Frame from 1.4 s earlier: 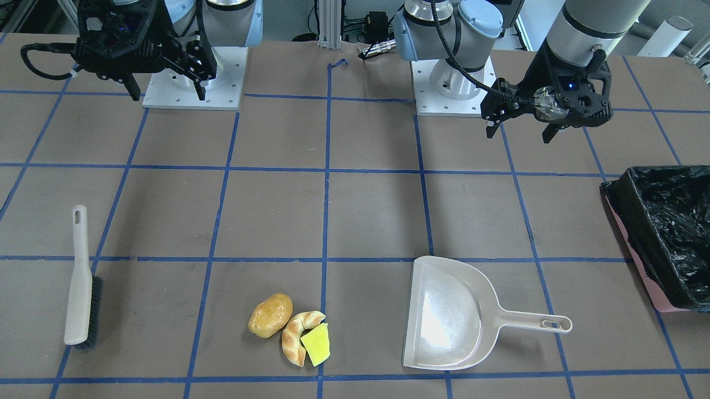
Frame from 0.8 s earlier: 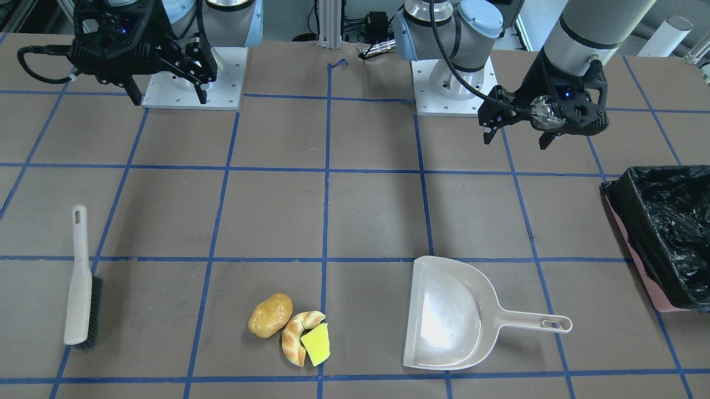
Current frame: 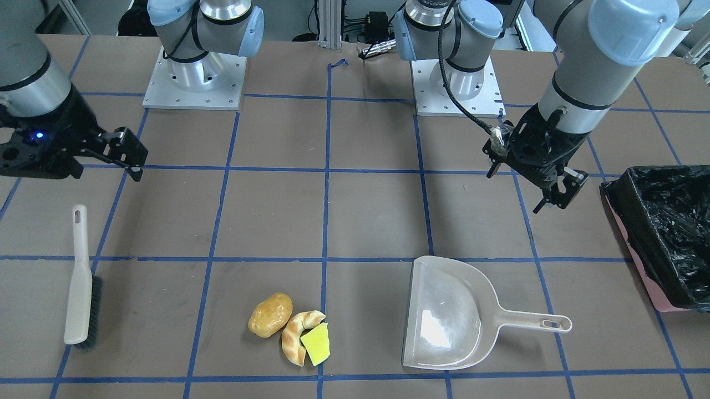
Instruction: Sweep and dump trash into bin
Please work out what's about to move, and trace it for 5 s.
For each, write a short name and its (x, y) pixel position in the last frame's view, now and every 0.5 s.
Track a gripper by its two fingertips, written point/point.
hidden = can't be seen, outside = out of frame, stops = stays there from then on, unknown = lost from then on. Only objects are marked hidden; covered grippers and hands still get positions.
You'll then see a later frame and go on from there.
white hand brush: (81, 286) (81, 286) (81, 286) (81, 286) (89, 288) (97, 291) (130, 295) (192, 301) (253, 307) (285, 302) (308, 302)
yellow-brown potato: (271, 315) (271, 315) (271, 315) (271, 315) (271, 315) (271, 315) (273, 315) (278, 314) (283, 314) (311, 307) (333, 303)
croissant: (298, 335) (298, 335) (298, 335) (298, 335) (298, 335) (298, 335) (300, 335) (304, 335) (307, 335) (328, 337) (344, 338)
yellow and green sponge piece: (316, 344) (316, 344) (316, 344) (316, 344) (316, 344) (316, 344) (317, 344) (320, 346) (323, 347) (334, 355) (343, 360)
robot's left gripper: (533, 211)/(491, 179) (548, 262)/(526, 219) (543, 307)/(531, 261) (546, 335)/(537, 287) (549, 339)/(541, 293) (543, 344)/(535, 301) (538, 339)/(531, 301) (534, 333)/(528, 301) (532, 326)/(530, 309) (533, 325)/(529, 308) (527, 326)/(523, 309)
robot's right gripper: (138, 178)/(83, 176) (85, 217)/(33, 224) (97, 225)/(51, 237) (102, 225)/(61, 236) (95, 229)/(76, 234) (96, 232)/(82, 234) (154, 226)/(140, 225) (230, 226)/(218, 223) (278, 241)/(266, 239) (311, 233)/(299, 232) (320, 240)/(308, 238)

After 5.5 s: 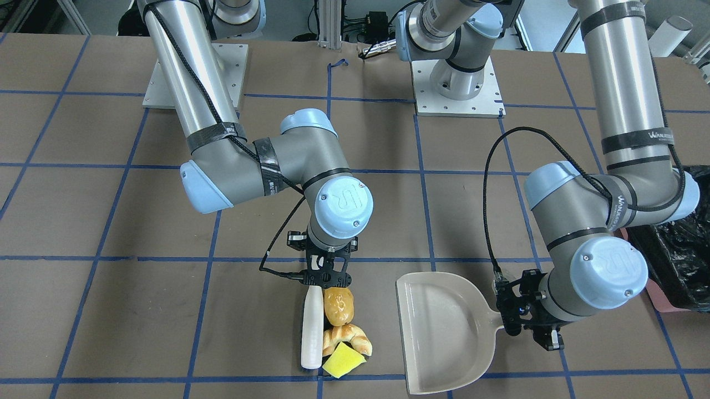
white hand brush: (313, 311) (325, 308) (338, 305) (350, 302) (363, 300) (378, 300) (393, 301) (418, 296) (448, 286) (422, 281) (394, 276)
yellow-brown potato: (338, 304) (353, 301) (368, 299) (382, 297) (391, 297) (408, 298) (426, 299) (446, 306) (466, 317) (463, 317) (458, 316)
croissant: (346, 338) (356, 336) (366, 334) (377, 333) (386, 334) (399, 338) (414, 341) (424, 345) (432, 349) stops
yellow and green sponge piece: (343, 360) (351, 361) (359, 361) (367, 361) (375, 362) (385, 366) (395, 370) (411, 370) (431, 368) stops
robot's right gripper: (324, 249)/(312, 248) (332, 249)/(320, 248) (351, 246)/(339, 245) (373, 245)/(362, 242) (391, 246)/(380, 242) (403, 249)/(392, 246) (418, 248)/(407, 244) (445, 237)/(433, 235) (472, 228)/(459, 226) (482, 212)/(469, 210) (440, 206)/(428, 203)

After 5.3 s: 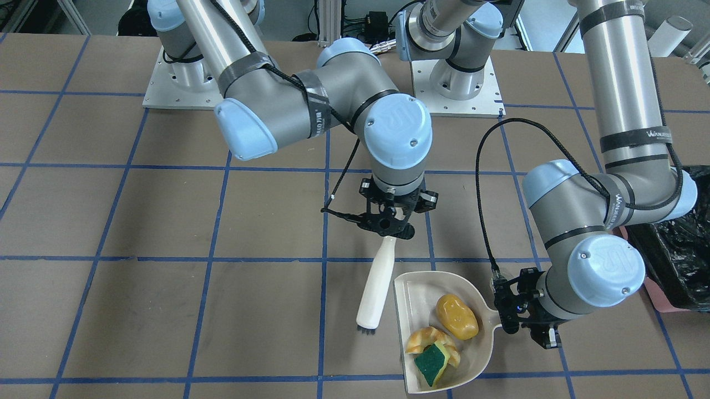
white hand brush: (379, 274) (291, 277) (202, 281) (135, 280) (101, 278) (83, 279) (79, 286) (74, 293) (75, 292) (78, 289) (80, 286)
white dustpan: (457, 330) (456, 331) (454, 332) (471, 331) (520, 318) (593, 289) (642, 250) (691, 211) (703, 201) (705, 199) (707, 197)
yellow-brown potato: (456, 316) (456, 317) (455, 318) (473, 315) (524, 298) (595, 268) (646, 231) (696, 194) hidden hidden hidden
croissant: (432, 345) (430, 346) (429, 348) (447, 349) (501, 336) (579, 303) (631, 262) (683, 220) hidden hidden hidden
yellow and green sponge piece: (433, 362) (432, 365) (431, 368) (450, 369) (506, 355) (588, 321) (640, 278) (692, 235) hidden hidden hidden
robot's left gripper: (524, 324)/(520, 308) (525, 323)/(520, 307) (520, 325)/(515, 309) (535, 326)/(529, 310) (586, 312)/(578, 296) (664, 278)/(654, 262) outside outside outside outside outside
robot's right gripper: (407, 209)/(395, 206) (324, 212)/(311, 209) (235, 221)/(222, 218) (165, 222)/(151, 219) (128, 216)/(115, 214) (108, 220)/(95, 218) (103, 218)/(90, 218) (95, 234)/(81, 233) (97, 239)/(83, 239) (98, 238)/(84, 238) (100, 237)/(73, 237)

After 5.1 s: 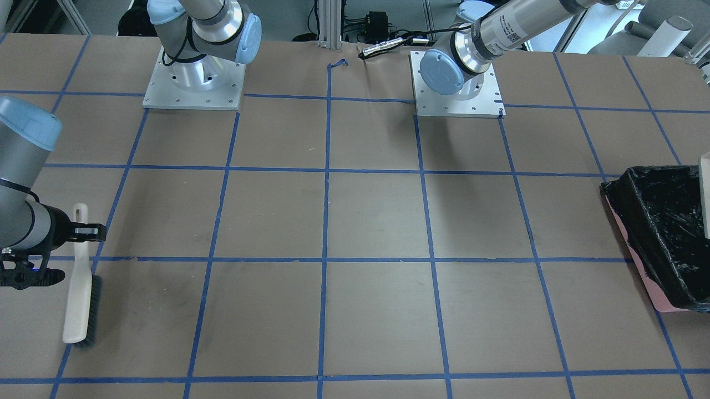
white dustpan: (708, 196) hidden hidden hidden hidden hidden hidden (701, 258) (654, 279) (563, 319) (510, 326)
robot's left gripper: outside outside outside outside outside outside outside outside outside (656, 330)/(650, 311) (575, 337)/(571, 319)
robot's right gripper: (101, 237)/(72, 237) (99, 237)/(66, 236) (89, 223)/(39, 221) (128, 176)/(68, 171) (203, 140)/(141, 138) (216, 120)/(155, 123) (218, 118)/(158, 122) (210, 120)/(148, 125) (203, 122)/(141, 127) stops

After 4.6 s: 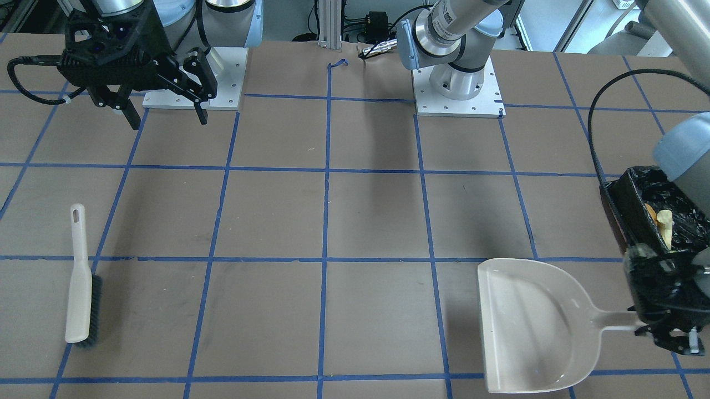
white dustpan: (550, 325) (504, 327) (472, 328) stops
robot's left gripper: (642, 332)/(636, 313) (567, 337)/(563, 320) (541, 333)/(538, 316) (538, 329)/(535, 312) (539, 331)/(535, 312) (538, 332)/(533, 312) (529, 314)/(520, 294) (524, 273)/(508, 252) (532, 221)/(506, 201) (517, 181)/(480, 163) (509, 155)/(468, 145)

